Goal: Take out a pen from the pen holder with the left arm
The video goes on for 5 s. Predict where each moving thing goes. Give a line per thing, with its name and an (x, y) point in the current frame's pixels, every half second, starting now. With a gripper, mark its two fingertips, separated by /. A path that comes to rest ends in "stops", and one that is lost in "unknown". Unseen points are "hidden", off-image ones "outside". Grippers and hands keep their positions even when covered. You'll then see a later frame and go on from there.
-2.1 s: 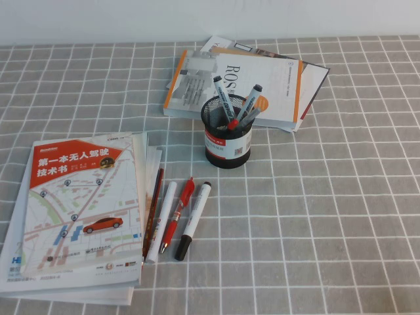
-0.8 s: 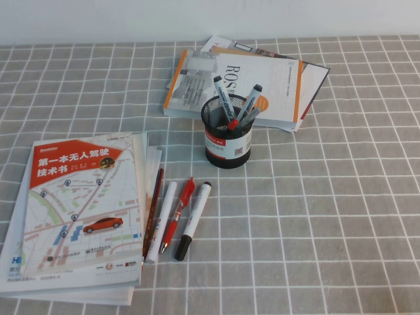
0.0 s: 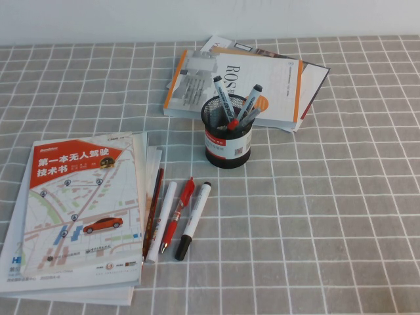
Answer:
black-capped whiteboard marker: (228, 111) (228, 111) (228, 111) (228, 111) (228, 111) (228, 111) (226, 110) (219, 88) (215, 84) (216, 144) (216, 203)
black robot gripper: outside outside (169, 90)/(153, 82) (205, 66)/(191, 54) (212, 73)/(202, 61) (218, 79)/(212, 67) (220, 80)/(216, 70) (218, 56)/(212, 48) (221, 52)/(211, 46) (229, 113)/(218, 105) (237, 173)/(224, 165)

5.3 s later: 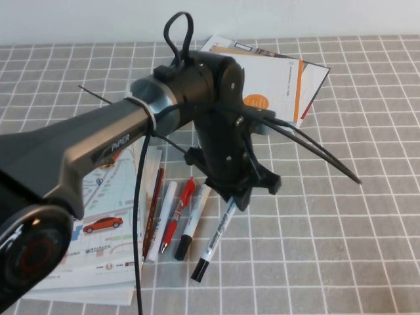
black-capped whiteboard marker: (216, 239) (211, 238) (207, 237) (203, 237) stops
black robot gripper: (242, 209)/(228, 200) (235, 208)/(220, 201) (228, 207)/(211, 202) (224, 202)/(205, 198) (219, 162)/(198, 157) (181, 74)/(154, 67) (157, 75)/(131, 69) outside (85, 274)/(76, 267) (50, 271)/(41, 264) outside

